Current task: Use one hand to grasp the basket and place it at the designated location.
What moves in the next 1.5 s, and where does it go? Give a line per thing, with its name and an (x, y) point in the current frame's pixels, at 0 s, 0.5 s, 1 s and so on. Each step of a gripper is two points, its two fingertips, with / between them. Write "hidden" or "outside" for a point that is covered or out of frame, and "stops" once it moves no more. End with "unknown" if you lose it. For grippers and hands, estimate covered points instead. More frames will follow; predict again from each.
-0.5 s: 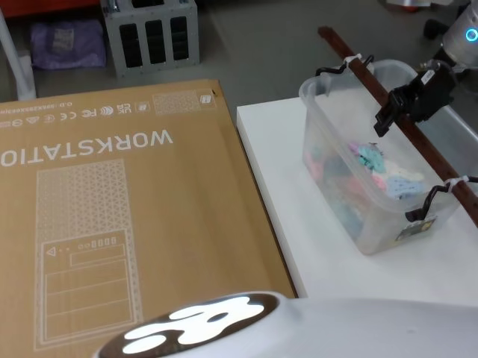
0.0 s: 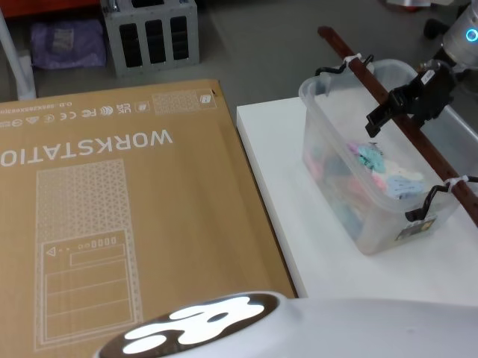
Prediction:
black robot gripper: (371, 134)/(415, 128) (368, 128)/(411, 120) (366, 110)/(411, 98) (377, 79)/(429, 63)

